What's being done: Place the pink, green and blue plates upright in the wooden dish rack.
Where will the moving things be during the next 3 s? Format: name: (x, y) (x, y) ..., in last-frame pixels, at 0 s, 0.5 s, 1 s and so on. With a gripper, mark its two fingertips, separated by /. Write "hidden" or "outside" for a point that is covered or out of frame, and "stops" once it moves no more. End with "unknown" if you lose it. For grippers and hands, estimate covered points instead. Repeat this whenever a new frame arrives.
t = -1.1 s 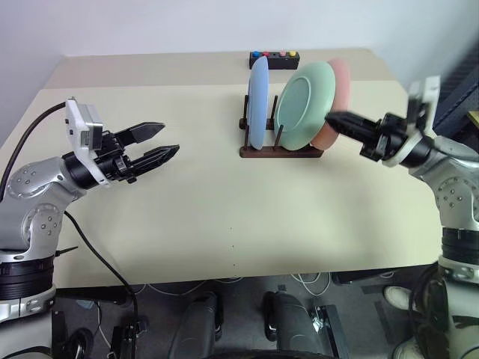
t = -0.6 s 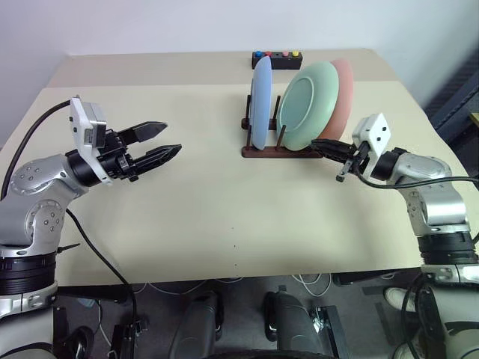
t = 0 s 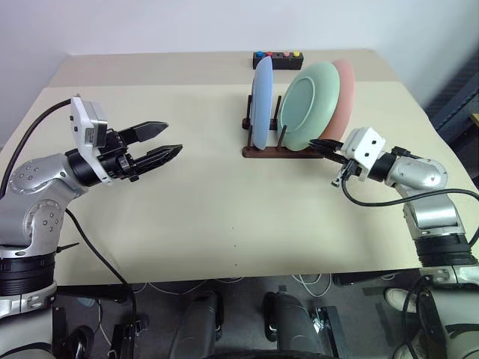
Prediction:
green plate: (308, 106) (308, 106) (308, 106) (305, 106) (296, 104) stops
right gripper: (310, 141)/(309, 144) (314, 141)/(313, 143) (314, 142)/(314, 144) (313, 130)/(311, 136) (313, 108)/(311, 112) (332, 66)/(326, 81) (347, 43)/(335, 73)

